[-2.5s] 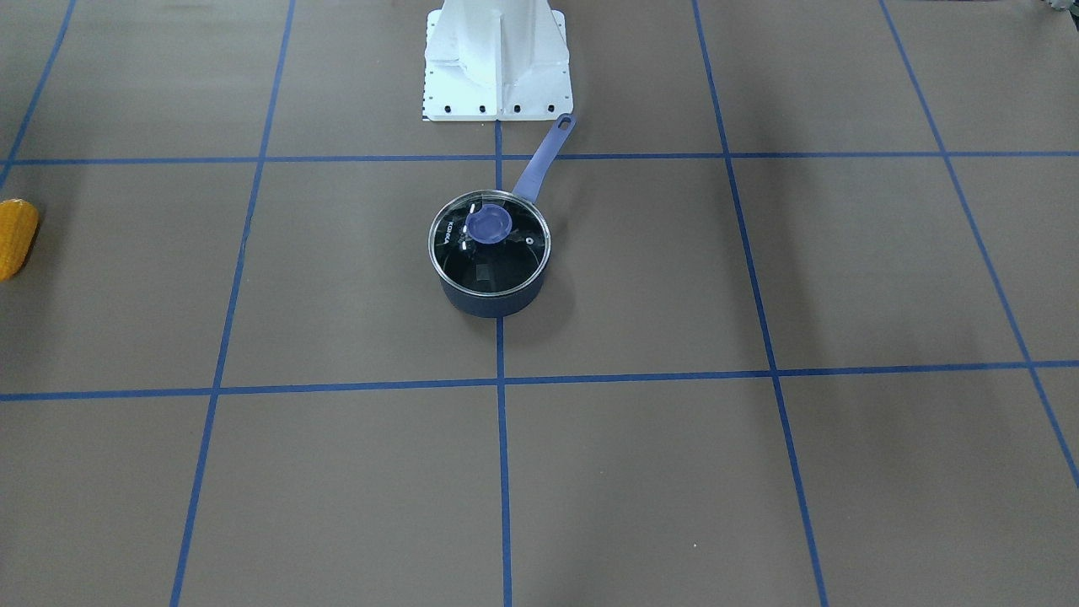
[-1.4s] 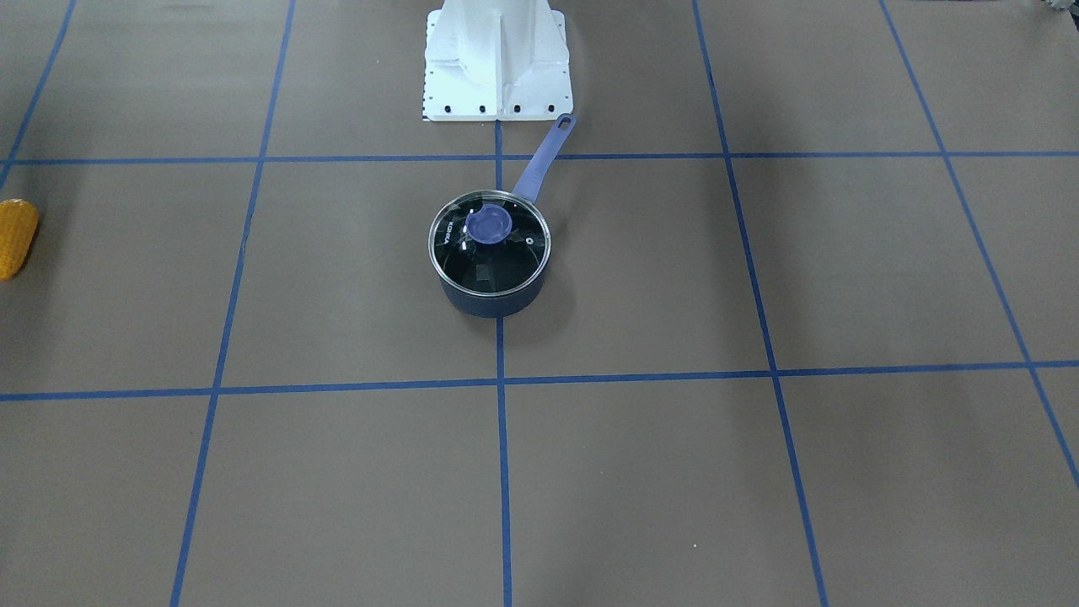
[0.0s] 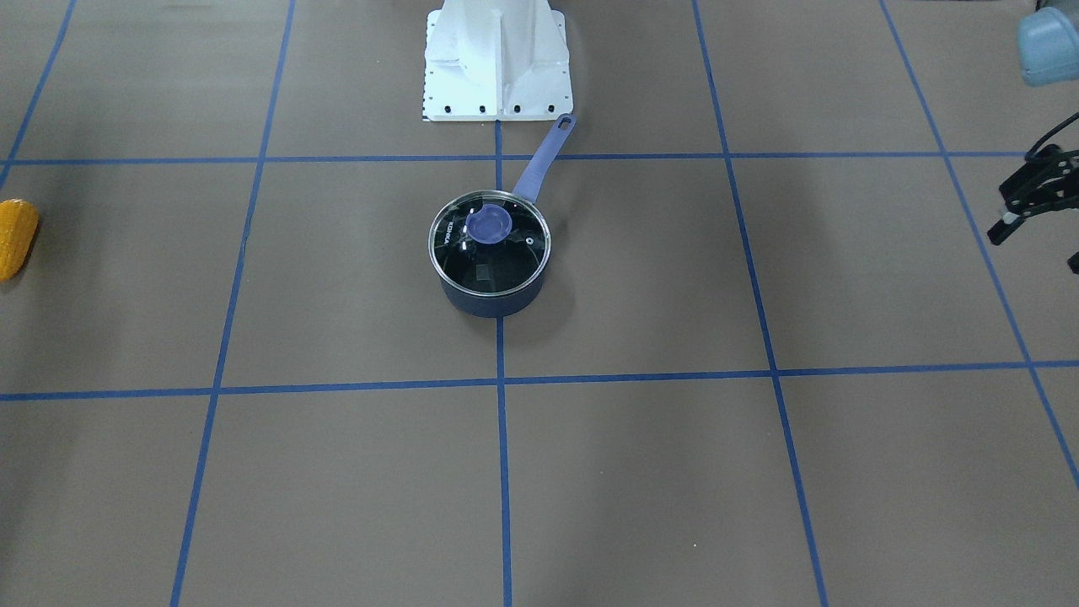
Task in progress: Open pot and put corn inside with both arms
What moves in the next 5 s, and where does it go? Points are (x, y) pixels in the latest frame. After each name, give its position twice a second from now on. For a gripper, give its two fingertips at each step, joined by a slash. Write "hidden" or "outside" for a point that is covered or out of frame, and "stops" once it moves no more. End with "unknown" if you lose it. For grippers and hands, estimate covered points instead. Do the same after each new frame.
glass lid with blue knob: (489, 238) (489, 238) (489, 238) (489, 238) (488, 239) (485, 244) (482, 250) (552, 235) (624, 223) (720, 228) (816, 234)
right gripper: (993, 241)/(1074, 270) (792, 246)/(871, 262) (666, 239)/(741, 249) (548, 232)/(618, 235) (452, 227)/(517, 225) (454, 232)/(512, 231) (455, 238)/(507, 236) (527, 219)/(580, 221) (601, 203)/(654, 208) (700, 207)/(749, 220) (799, 212)/(845, 232)

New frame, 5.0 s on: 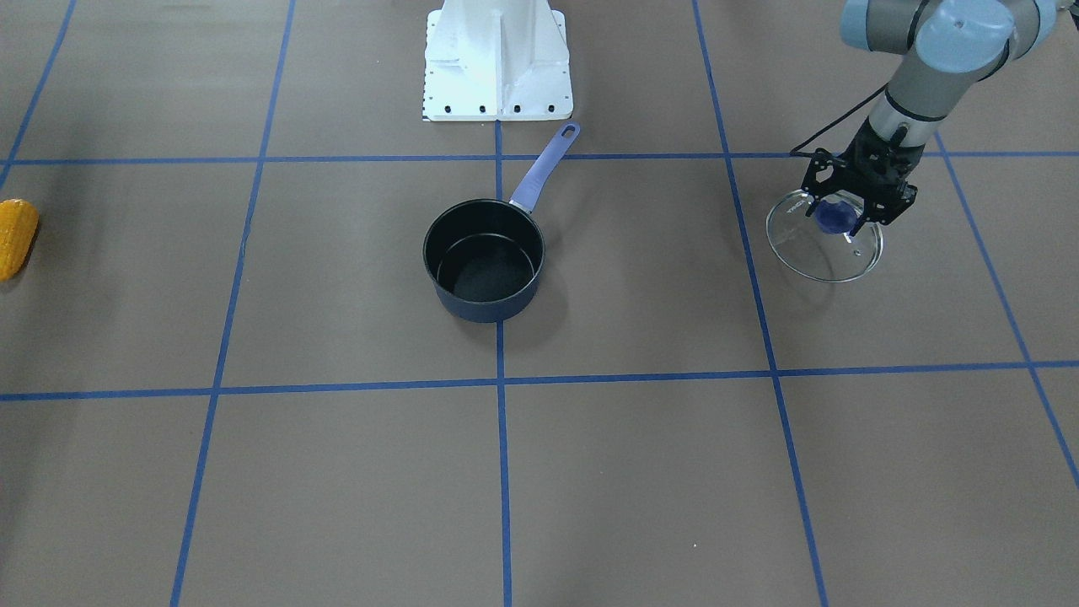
yellow corn cob: (13, 238) (13, 238) (13, 238) (13, 238) (13, 238) (13, 239) (12, 240) (45, 253) (117, 280) (189, 307) (279, 305)
left gripper: outside outside outside outside outside outside outside (31, 244)/(64, 250) (101, 268)/(135, 274) (170, 292)/(206, 298) (262, 290)/(297, 297)

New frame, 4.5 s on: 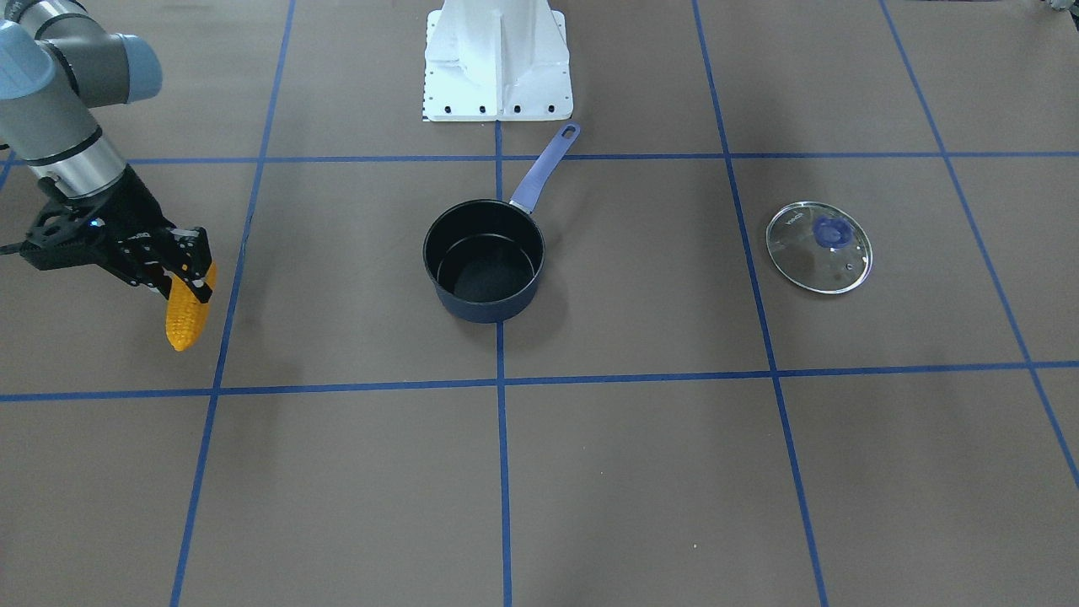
yellow corn cob: (189, 307) (279, 305) (444, 259) (486, 256) (498, 264) stops
left gripper: (170, 292)/(206, 298) (262, 290)/(297, 297) (426, 241)/(464, 243) (432, 250)/(485, 250) (401, 273)/(472, 271) outside outside outside outside outside outside

